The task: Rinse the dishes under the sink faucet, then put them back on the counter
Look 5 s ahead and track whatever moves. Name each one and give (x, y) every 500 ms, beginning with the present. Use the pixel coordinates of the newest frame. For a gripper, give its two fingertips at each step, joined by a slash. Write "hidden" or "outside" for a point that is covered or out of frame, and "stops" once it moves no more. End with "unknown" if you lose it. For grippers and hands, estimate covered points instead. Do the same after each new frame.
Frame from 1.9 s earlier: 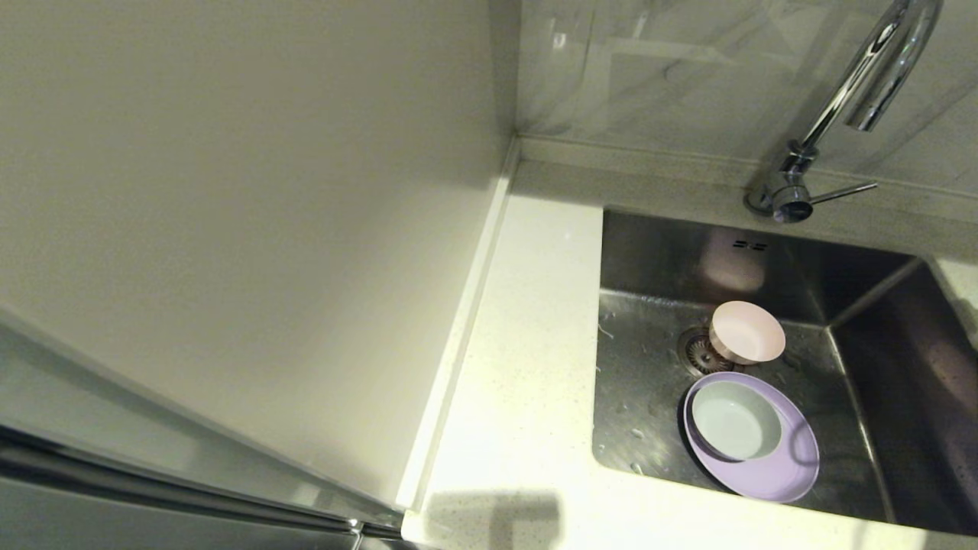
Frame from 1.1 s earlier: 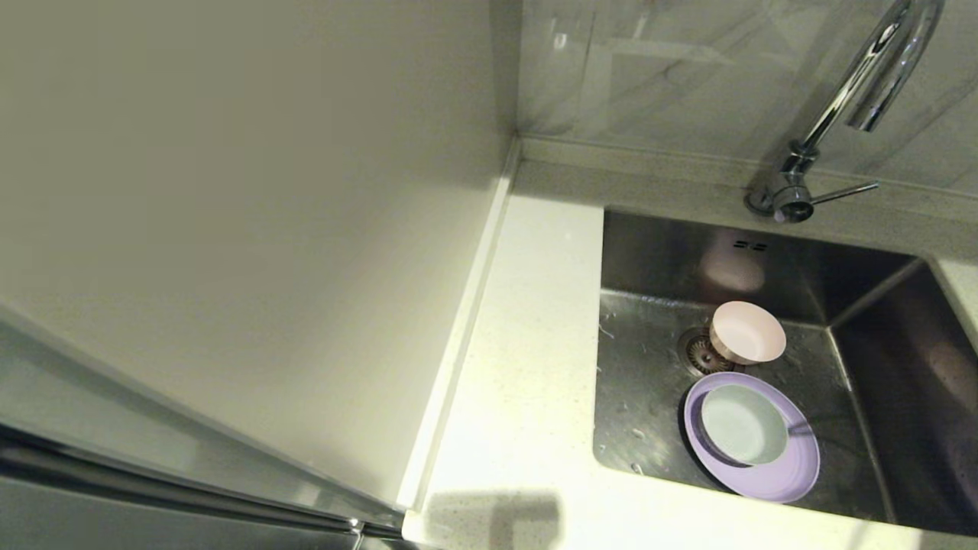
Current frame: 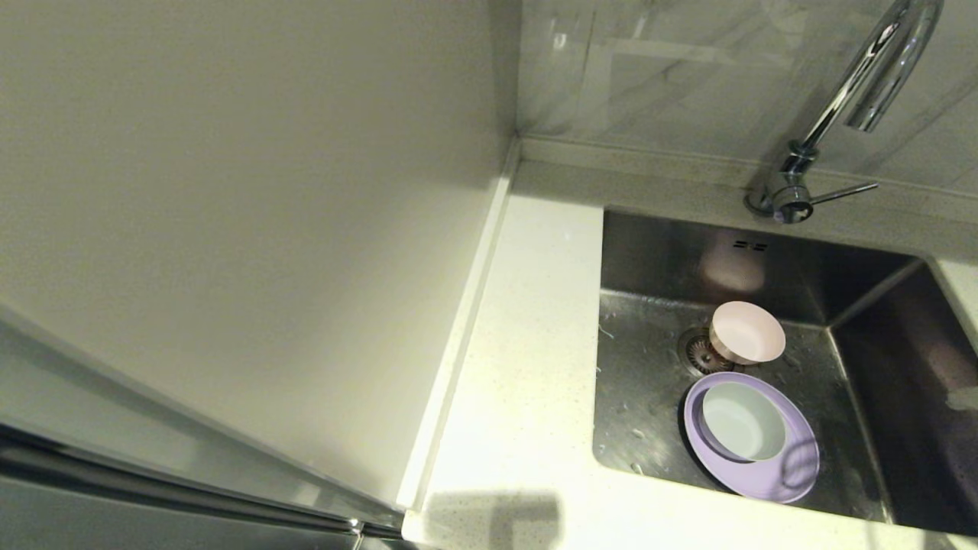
pink bowl: (747, 333) (747, 333) (747, 333) (747, 333) (747, 333) (747, 333) (747, 339) (771, 336) (815, 324) (867, 308) (938, 228)
robot's right gripper: (954, 401)/outside (845, 364)/(897, 379) (811, 335)/(864, 357) (786, 336)/(837, 357) (759, 337)/(808, 355) (748, 343)/(793, 360) (768, 352)/(775, 355) (801, 346)/(802, 346) (848, 320)/(850, 320) (911, 307)/(913, 308) outside

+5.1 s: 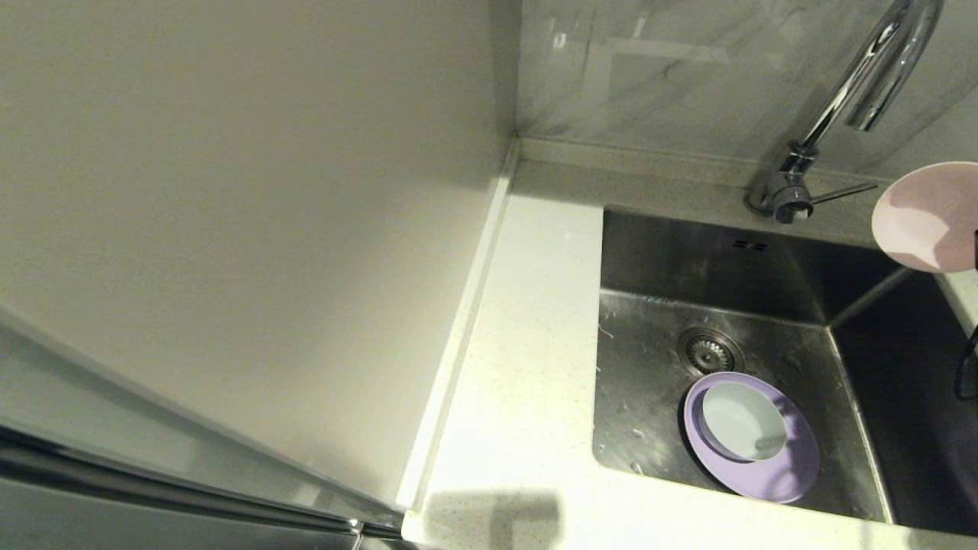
pink bowl: (947, 217) (976, 141) hidden hidden hidden hidden hidden hidden hidden hidden hidden

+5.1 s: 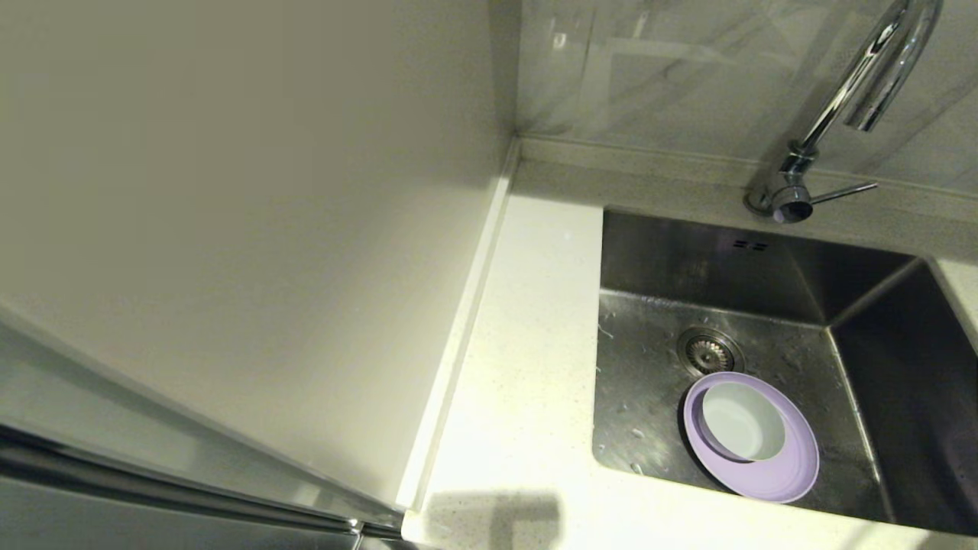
robot's right gripper: outside outside outside outside outside (874, 377)/(959, 396) (828, 437)/(907, 460) (794, 432)/(860, 454) (739, 396)/(792, 403) (736, 400)/(789, 405) (732, 403)/(785, 404)

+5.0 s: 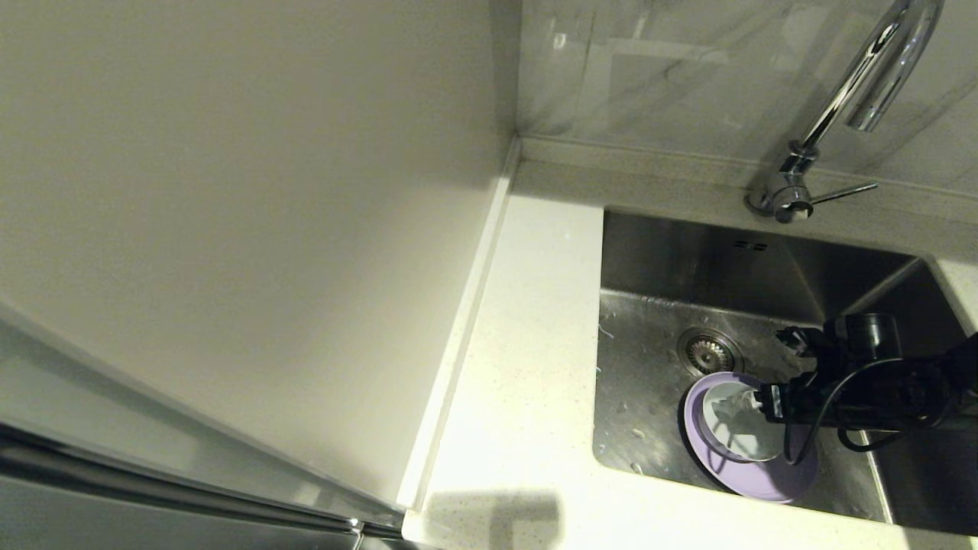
pale green bowl: (744, 422) (744, 422) (744, 422) (744, 422) (747, 420) (746, 412) (744, 403) (765, 383) (795, 358) (869, 306) (976, 241)
robot's right gripper: (732, 403)/(785, 404) (731, 406)/(784, 407) (732, 410)/(786, 411) (741, 410)/(796, 413) (745, 411)/(800, 414) (758, 411)/(785, 412) (770, 407)/(772, 407) (790, 387)/(792, 387) (829, 360)/(831, 360) (909, 304)/(911, 304) outside

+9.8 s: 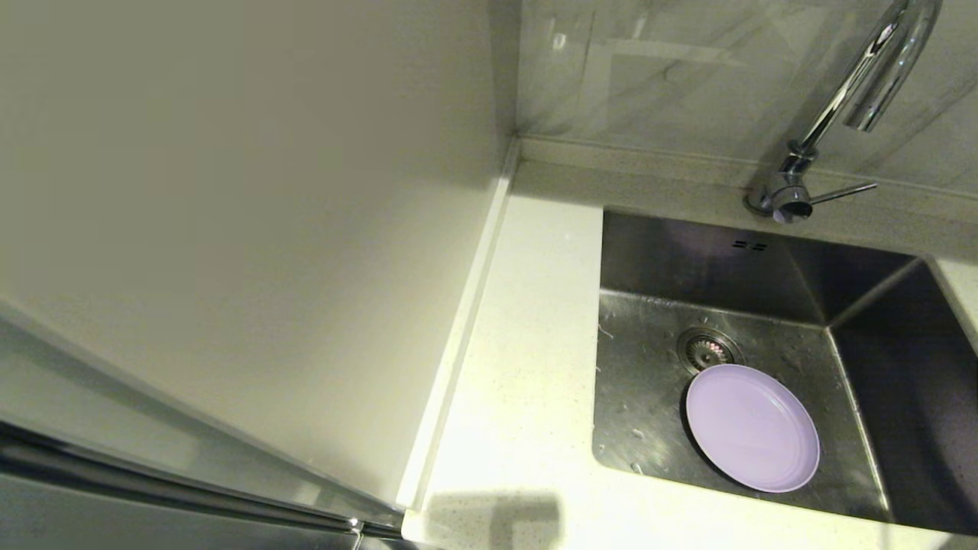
robot's right gripper: outside outside outside outside outside (822, 370)/(893, 376) (784, 400)/(845, 406) (784, 392)/(842, 394) (765, 416)/(812, 405) (761, 419)/(806, 407) (773, 420)/(799, 414)

